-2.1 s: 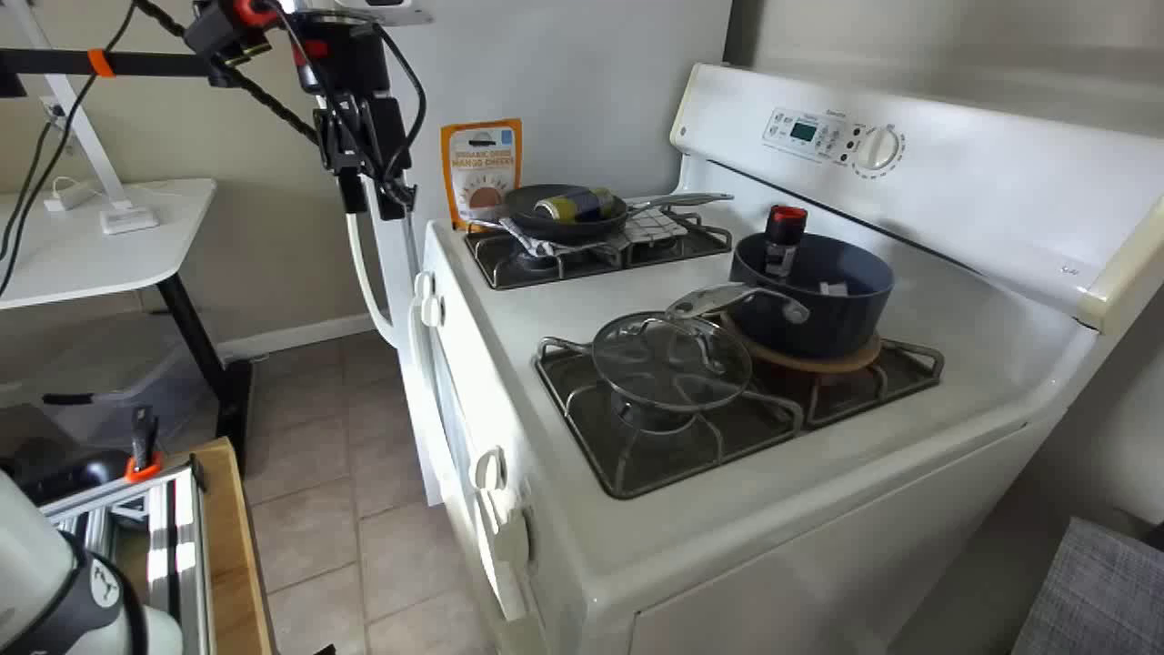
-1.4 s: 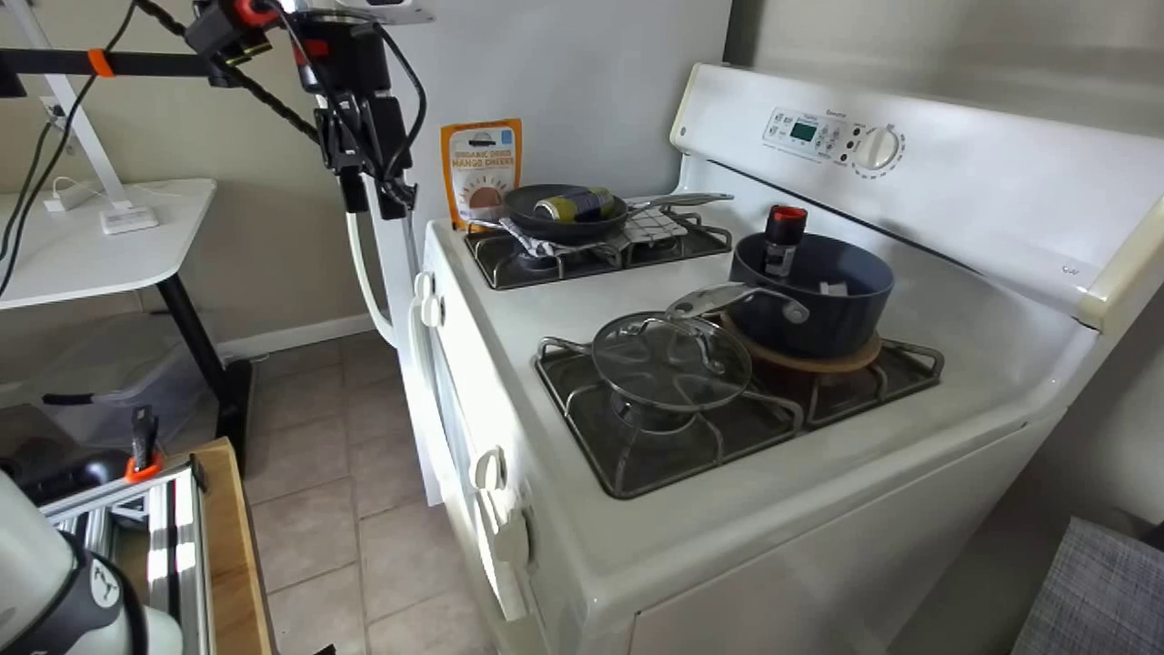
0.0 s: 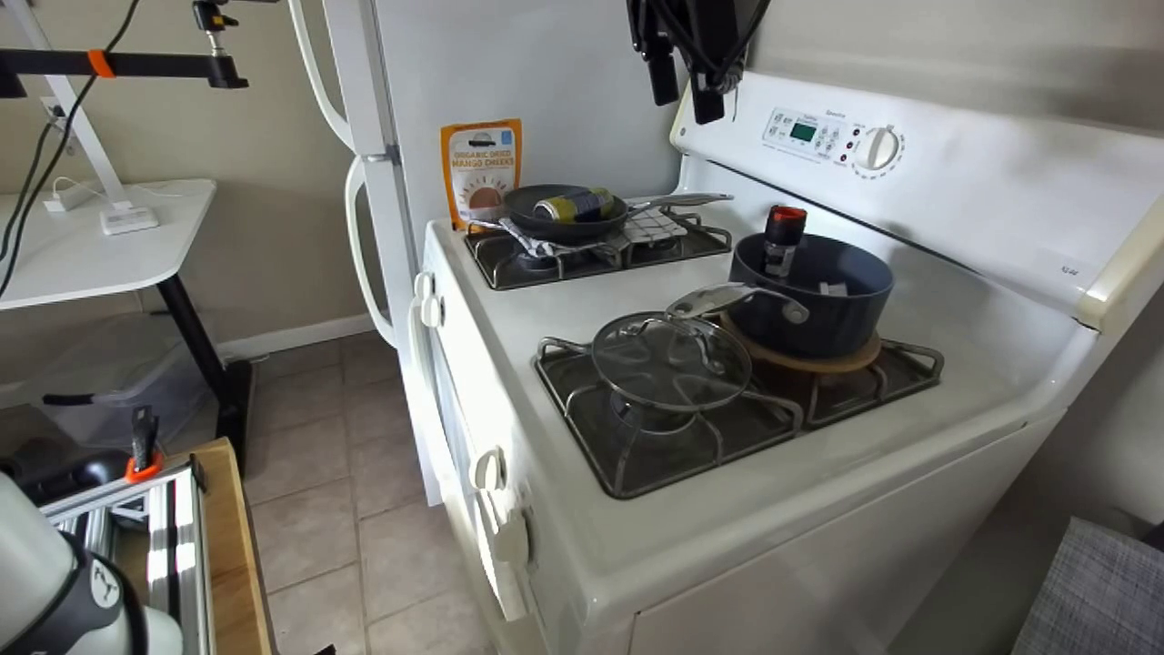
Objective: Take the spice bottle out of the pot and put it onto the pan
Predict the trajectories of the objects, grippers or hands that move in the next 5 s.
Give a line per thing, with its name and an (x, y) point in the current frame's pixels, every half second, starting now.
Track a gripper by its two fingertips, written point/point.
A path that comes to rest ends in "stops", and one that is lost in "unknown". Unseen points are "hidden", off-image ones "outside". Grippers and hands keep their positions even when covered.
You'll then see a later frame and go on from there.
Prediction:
spice bottle with black and red cap: (778, 262) (778, 262) (778, 262) (778, 262) (778, 262) (778, 262) (782, 231) (788, 186) (793, 140) (685, 125) (588, 115)
black robot gripper: (666, 104)/(709, 122) (699, 127)/(749, 151) (731, 150)/(789, 180) (762, 172)/(825, 208) (760, 188)/(821, 223) (757, 204)/(816, 237) (761, 182)/(815, 209) (767, 142)/(815, 159) (773, 102)/(815, 109) (668, 88)/(708, 97) (573, 79)/(612, 89)

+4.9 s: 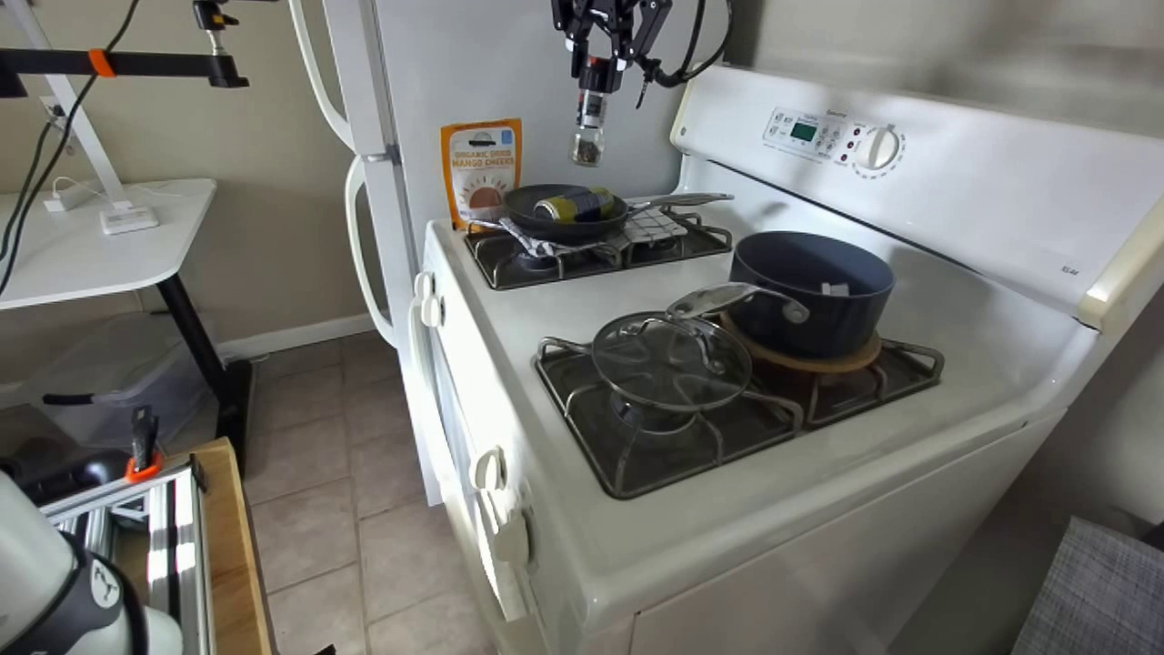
spice bottle with black and red cap: (591, 113) (568, 127) (544, 141) (528, 155) (542, 164) (539, 176) (546, 183) (555, 188) (560, 193) stops
black robot gripper: (577, 76)/(615, 87) (554, 92)/(591, 102) (531, 108)/(568, 117) (516, 123)/(552, 132) (533, 135)/(567, 144) (532, 148)/(566, 159) (539, 156)/(573, 168) (548, 165)/(582, 174) (554, 174)/(586, 180) (550, 181)/(582, 184) (544, 186)/(579, 188)

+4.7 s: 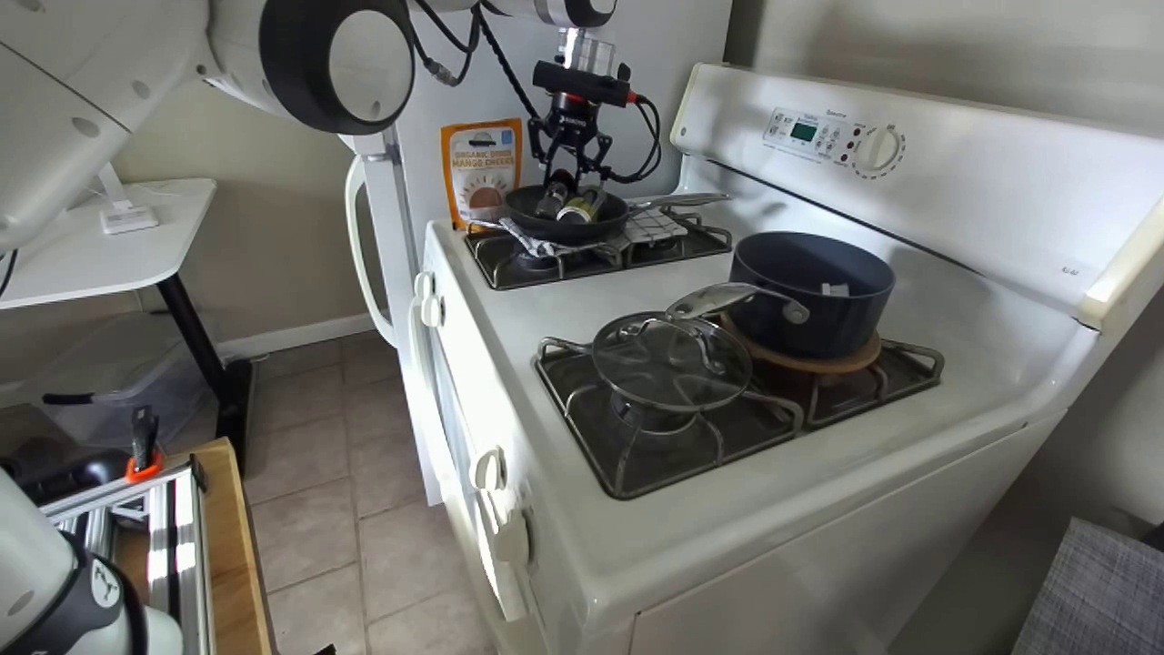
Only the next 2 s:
black robot gripper: (546, 184)/(578, 186) (542, 187)/(580, 189) (538, 190)/(582, 193) (538, 173)/(589, 177) (554, 75)/(617, 79)

